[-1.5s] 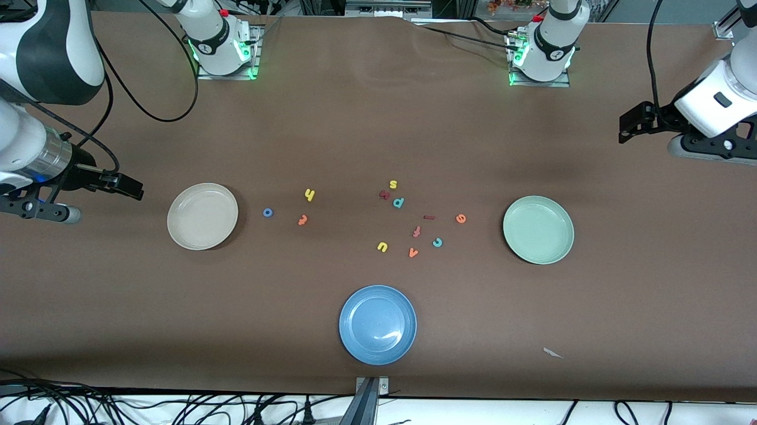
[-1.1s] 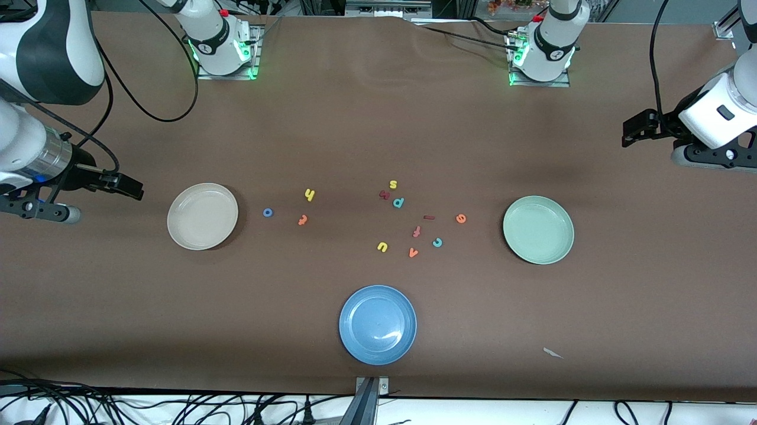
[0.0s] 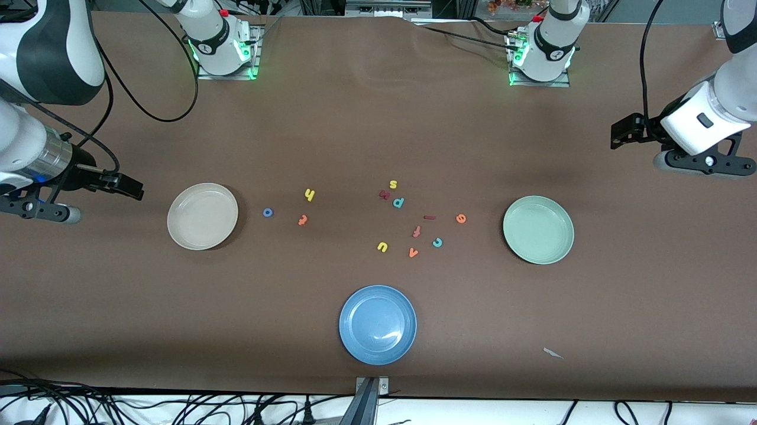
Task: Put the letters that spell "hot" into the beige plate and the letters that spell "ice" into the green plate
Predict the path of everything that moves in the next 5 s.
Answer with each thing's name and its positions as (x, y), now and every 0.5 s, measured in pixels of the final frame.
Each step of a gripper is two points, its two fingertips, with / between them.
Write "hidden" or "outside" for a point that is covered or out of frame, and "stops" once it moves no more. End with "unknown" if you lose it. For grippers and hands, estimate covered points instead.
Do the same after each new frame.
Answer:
robot's left gripper: (612, 144)/(658, 150) (605, 146)/(651, 152) (584, 141)/(630, 151) (586, 144)/(631, 153) (557, 168)/(599, 180) (490, 197)/(526, 214) (454, 209)/(483, 227) (447, 209)/(470, 231) (448, 209)/(467, 229) (454, 212)/(469, 227) (455, 212)/(467, 224)
robot's right gripper: (99, 189)/(140, 196) (100, 189)/(140, 196) (100, 189)/(141, 196) (106, 188)/(146, 196) (112, 188)/(152, 195) (153, 195)/(191, 204) (217, 206)/(250, 212) (246, 204)/(277, 205) (252, 211)/(281, 211) stops

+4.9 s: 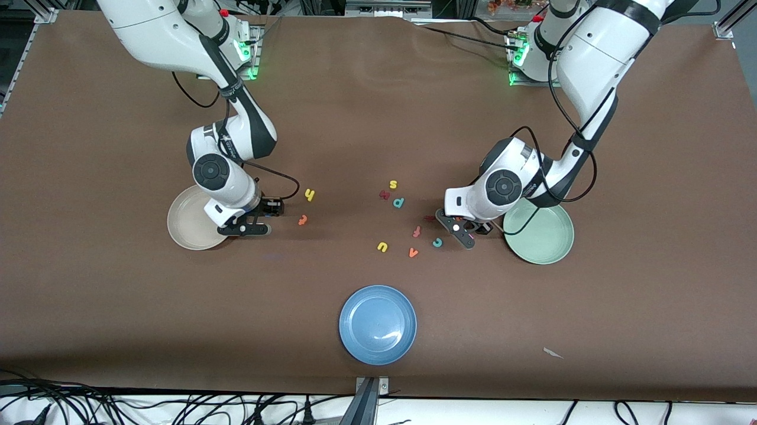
robot's left gripper: (455, 212)/(468, 225) (456, 214)/(462, 220) (473, 218)/(479, 225) (528, 232)/(534, 240) (535, 230)/(540, 237) (529, 224)/(544, 246) (490, 220)/(513, 243) (426, 219)/(454, 236) (425, 238)/(451, 253) (426, 238)/(446, 250) (434, 238)/(444, 244)
robot's right gripper: (256, 213)/(278, 213) (259, 216)/(277, 216) (261, 216)/(276, 216) (264, 216)/(273, 217) (262, 215)/(271, 216) (208, 215)/(218, 216) (183, 220)/(192, 220) (179, 220)/(204, 221) (229, 211)/(259, 222) (282, 214)/(307, 231) (293, 212)/(314, 228)

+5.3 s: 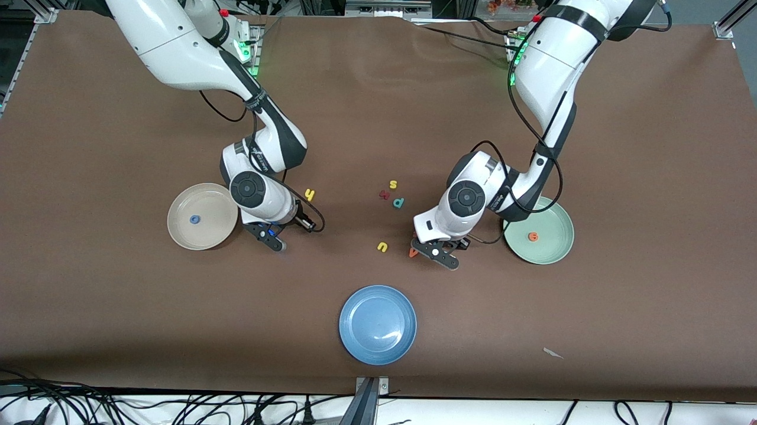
robot's left gripper: (436, 238)/(443, 242) (444, 238)/(450, 242) (494, 250)/(500, 256) (516, 249)/(523, 256) (485, 237)/(506, 258) (464, 237)/(487, 258) (468, 238)/(487, 255) (474, 245)/(480, 251) (477, 244)/(483, 250) (523, 244)/(529, 250) (519, 231)/(527, 239)
robot's right gripper: (297, 214)/(311, 224) (299, 215)/(310, 223) (303, 218)/(307, 222) (286, 218)/(291, 221) (217, 214)/(223, 216) (208, 206)/(214, 208) (195, 203)/(223, 211) (247, 194)/(277, 206) (294, 193)/(320, 208) (298, 192)/(322, 205) (301, 191)/(320, 201)

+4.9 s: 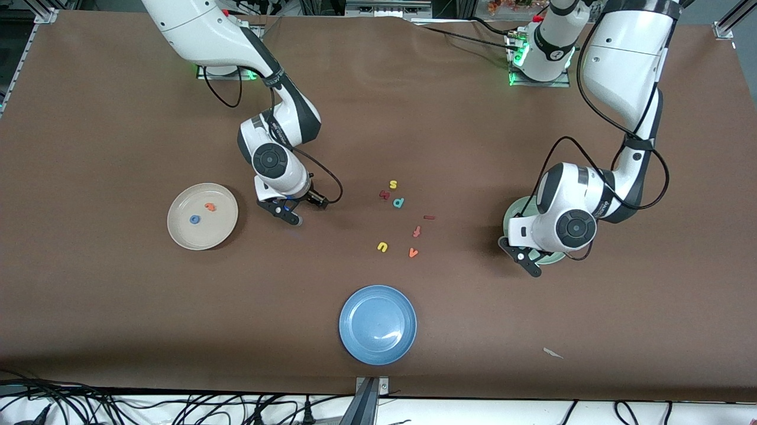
yellow letter h: hidden (310, 195) (310, 195) (310, 195) hidden hidden hidden hidden (199, 201) stops
robot's left gripper: (520, 232)/(526, 238) (515, 226)/(535, 246) (481, 215)/(507, 236) (436, 202)/(459, 225) (422, 201)/(436, 224) (424, 207)/(431, 222) (426, 216)/(428, 221) (428, 217)/(429, 220) (466, 225)/(468, 229) (516, 228)/(518, 232) (519, 219)/(526, 231)
robot's right gripper: (300, 191)/(321, 203) (301, 188)/(318, 197) (303, 189)/(316, 196) (305, 191)/(314, 196) (306, 191)/(313, 195) (283, 189)/(290, 193) (211, 192)/(220, 195) (196, 192)/(204, 194) (190, 192)/(201, 195) (160, 200)/(193, 208) (114, 191)/(155, 200)

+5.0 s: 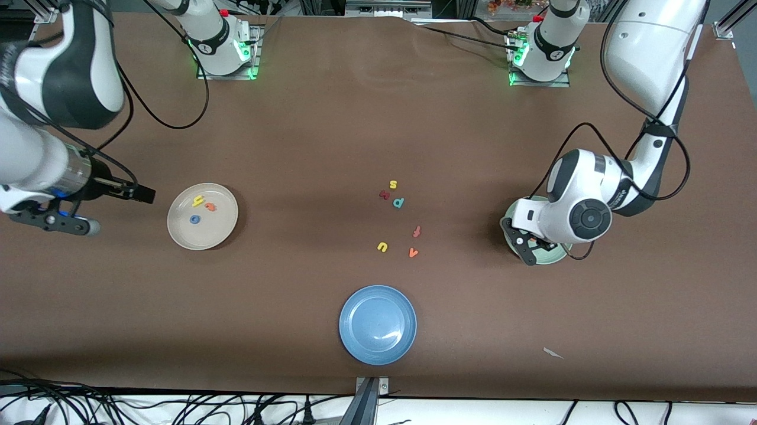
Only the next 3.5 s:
robot's left gripper: (519, 219)/(528, 232) (526, 206)/(551, 234) (578, 195)/(619, 216) (632, 184)/(679, 189) (636, 171)/(685, 173) (634, 169)/(683, 171) stops
robot's right gripper: (111, 190)/(152, 199) (91, 188)/(133, 197) (65, 186)/(110, 192) (69, 186)/(113, 192) stops

